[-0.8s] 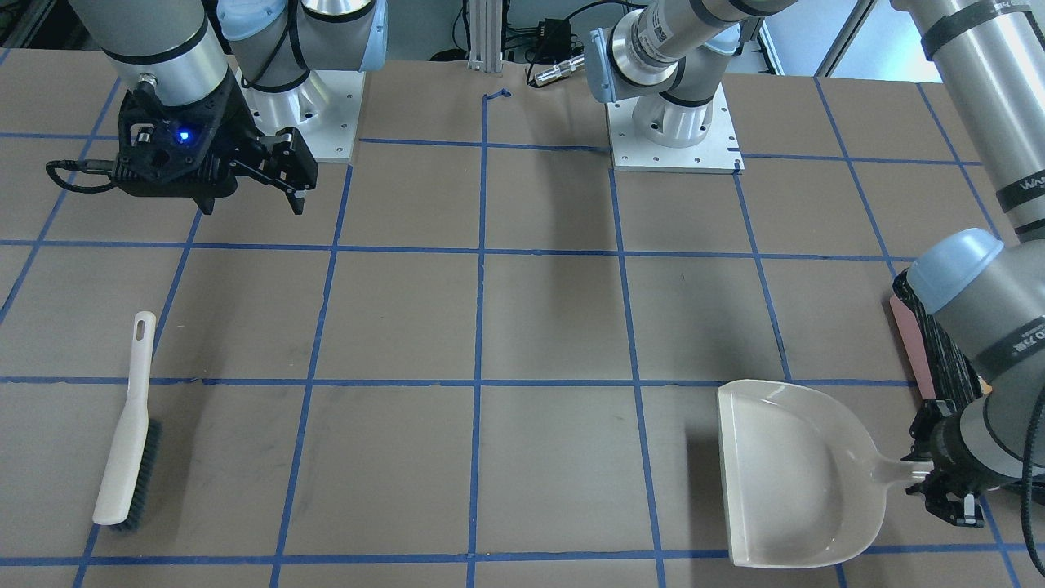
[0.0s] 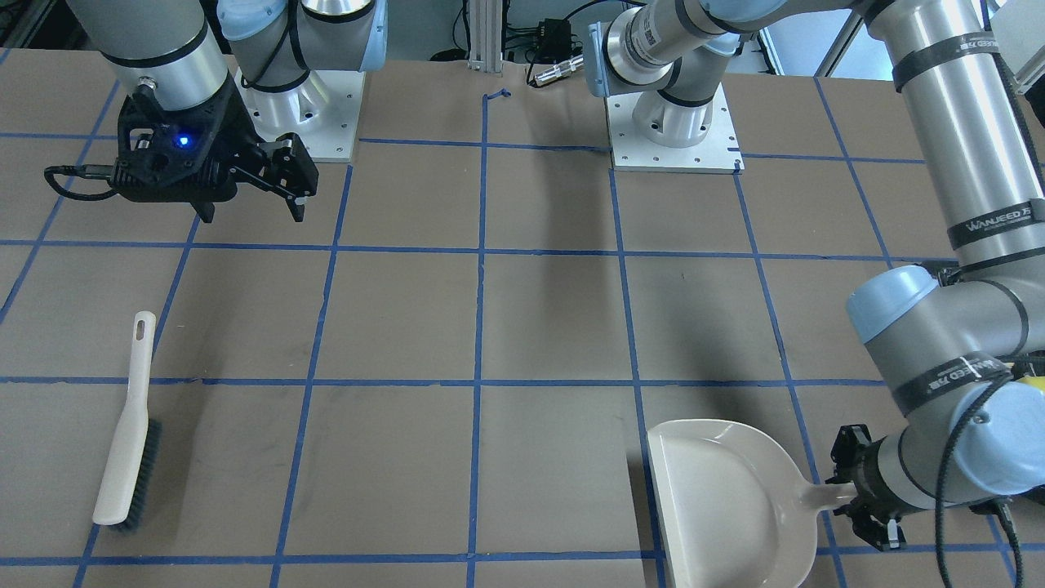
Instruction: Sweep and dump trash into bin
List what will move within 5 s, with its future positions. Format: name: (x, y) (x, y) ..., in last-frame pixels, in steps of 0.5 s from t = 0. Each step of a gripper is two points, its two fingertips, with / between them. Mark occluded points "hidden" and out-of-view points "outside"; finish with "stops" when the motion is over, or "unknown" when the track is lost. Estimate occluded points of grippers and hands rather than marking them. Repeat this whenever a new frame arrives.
white plastic dustpan: (745, 503) (738, 482) (732, 461) (726, 453) (722, 457) stops
robot's left gripper: (835, 484)/(843, 509) (796, 453)/(799, 476) (805, 434)/(808, 457) (805, 442)/(809, 465) (801, 446)/(805, 469) (794, 444)/(798, 468) (792, 429)/(799, 472) (842, 429)/(861, 499) (894, 439)/(928, 515) (912, 411)/(920, 488) (893, 383)/(855, 443)

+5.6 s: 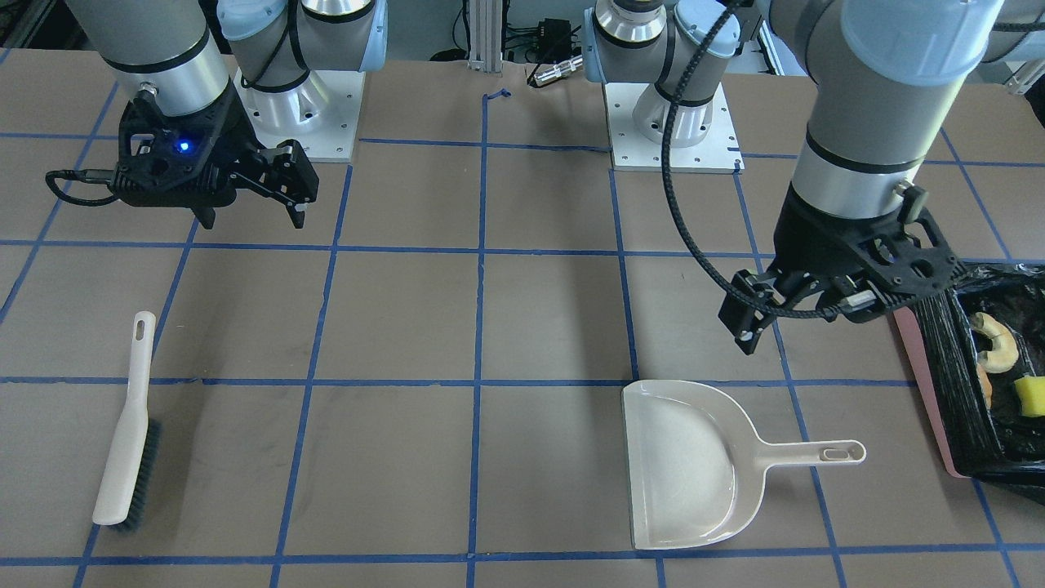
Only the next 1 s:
robot's left gripper: (821, 321)/(748, 351) (767, 269)/(684, 279) (712, 249)/(633, 241)

